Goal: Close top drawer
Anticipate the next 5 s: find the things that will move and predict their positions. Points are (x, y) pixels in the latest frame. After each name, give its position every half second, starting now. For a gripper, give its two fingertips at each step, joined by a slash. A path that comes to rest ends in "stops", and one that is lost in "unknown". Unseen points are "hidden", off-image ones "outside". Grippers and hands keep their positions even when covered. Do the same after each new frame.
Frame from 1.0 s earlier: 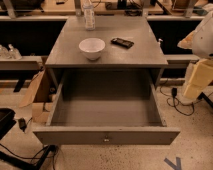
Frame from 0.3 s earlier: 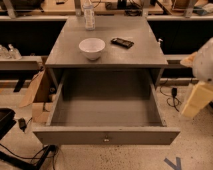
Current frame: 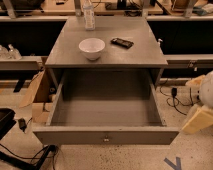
gray top drawer: (106, 107) (106, 107) (106, 107) (106, 107) (106, 107) (106, 107) (106, 105) (106, 101) (106, 98) (107, 93) (106, 92)
gripper with yellow fingers: (186, 84)/(182, 131) (178, 124)/(175, 142) (169, 149)/(168, 156) (163, 159)/(163, 164) (159, 153)/(158, 158) (157, 151)/(157, 156) (155, 147)/(155, 152) (152, 143)/(152, 147) (149, 138)/(149, 142) (146, 130)/(146, 134) (139, 120)/(139, 123)

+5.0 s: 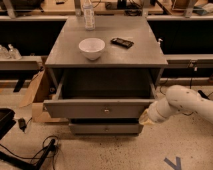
gray top drawer: (106, 92) (107, 88) (107, 85) (107, 83) (106, 81) stops
gripper with yellow fingers: (139, 120)/(139, 123) (136, 115)/(136, 118) (134, 109)/(134, 112) (132, 104)/(133, 107) (131, 98)/(131, 101) (135, 101)/(136, 104) (139, 104)/(140, 107) (149, 99)/(151, 103) (174, 80)/(176, 84) (186, 74)/(189, 78) (190, 72)/(193, 76)

